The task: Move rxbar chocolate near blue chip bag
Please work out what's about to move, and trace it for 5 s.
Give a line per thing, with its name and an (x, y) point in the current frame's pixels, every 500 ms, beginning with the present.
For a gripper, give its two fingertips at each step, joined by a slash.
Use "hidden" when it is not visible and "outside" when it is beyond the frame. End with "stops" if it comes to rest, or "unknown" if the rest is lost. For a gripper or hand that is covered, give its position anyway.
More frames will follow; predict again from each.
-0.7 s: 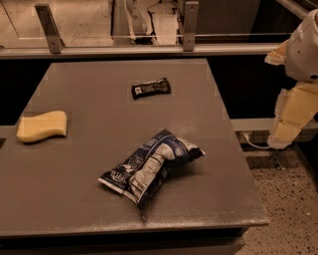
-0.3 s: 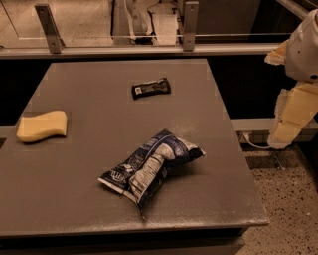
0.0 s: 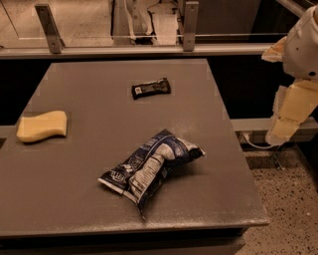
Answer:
robot gripper with yellow fingers: (273, 142)/(263, 57) (241, 116)/(225, 40) (211, 97)/(195, 32) (187, 88)/(172, 33) (175, 91)/(162, 43) (164, 97)/(152, 54) (160, 101)/(150, 64) (159, 103)/(151, 72) (157, 98)/(151, 78) (155, 91)/(151, 79) (155, 88)/(150, 75)

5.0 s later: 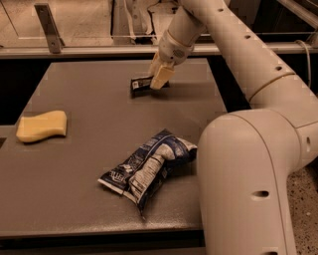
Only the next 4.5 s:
black rxbar chocolate bar: (150, 83) (151, 87) (152, 102) (150, 121) (149, 135) (148, 135) (148, 135) (147, 137) stops
blue chip bag: (150, 168) (150, 168) (150, 168) (150, 169) (149, 176) stops
robot gripper with yellow fingers: (155, 88)/(150, 75) (157, 92)/(151, 78) (159, 108)/(151, 92) (159, 127)/(150, 110) (158, 140)/(148, 122) (156, 140)/(146, 122) (160, 140)/(145, 113) (166, 142)/(144, 99) (173, 143)/(143, 85) (177, 136)/(148, 75)

